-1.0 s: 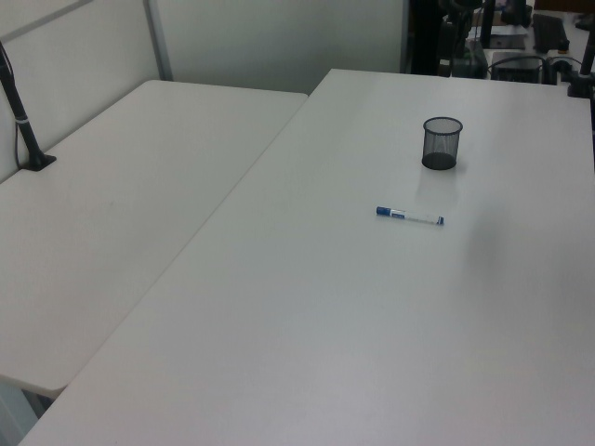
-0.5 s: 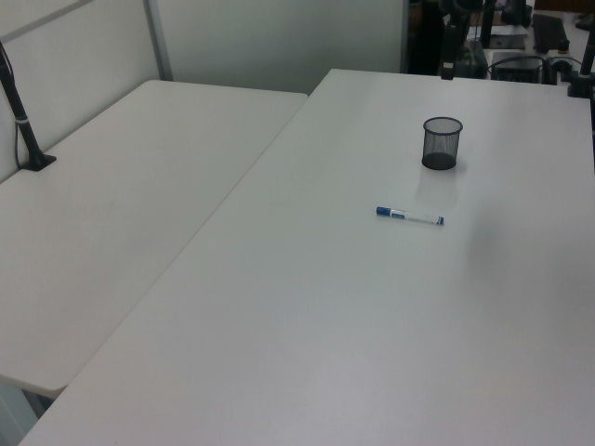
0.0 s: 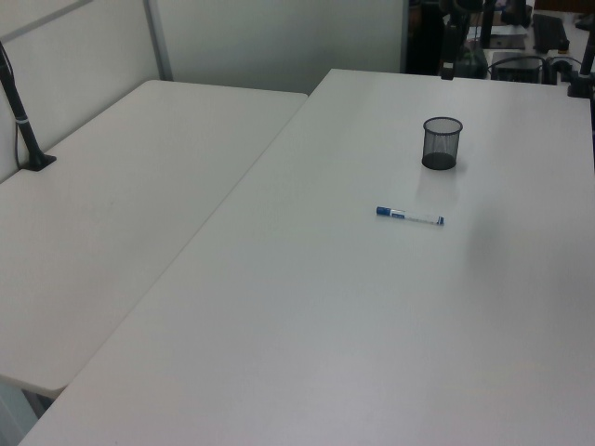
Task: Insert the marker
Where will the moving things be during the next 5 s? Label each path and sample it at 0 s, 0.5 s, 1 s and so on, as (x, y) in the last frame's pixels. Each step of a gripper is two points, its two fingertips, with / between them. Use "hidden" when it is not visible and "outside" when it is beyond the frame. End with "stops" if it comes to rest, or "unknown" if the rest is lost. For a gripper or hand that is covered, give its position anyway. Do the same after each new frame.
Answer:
blue and white marker: (410, 216) (410, 216) (410, 216) (410, 216) (410, 217) (409, 217) (408, 219) (403, 207) (403, 160) (422, 109) (429, 91)
gripper: (455, 61)/(447, 79) (446, 81)/(442, 102) (414, 142)/(406, 164) (403, 175)/(395, 198) (392, 199)/(384, 219) (387, 210)/(383, 219) (385, 212)/(384, 216) (381, 200)/(379, 204) (380, 154)/(378, 157) (404, 95)/(401, 98) (413, 77)/(410, 79)

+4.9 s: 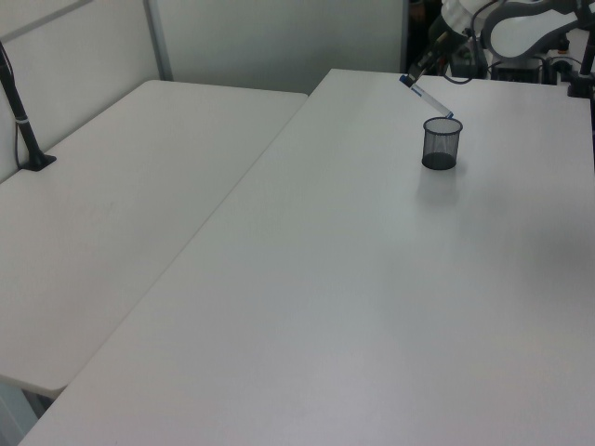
blue and white marker: (427, 97) (434, 78) (431, 92) (430, 108) (433, 119) (436, 131) (437, 137) stops
gripper: (410, 81)/(407, 84) (420, 59)/(417, 61) (419, 73)/(416, 76) (416, 91)/(413, 94) (421, 104)/(418, 107) (423, 103)/(419, 109) (427, 93)/(416, 106) (434, 68)/(416, 85) (444, 51)/(425, 68) (463, 40)/(445, 54) (463, 54)/(444, 68)

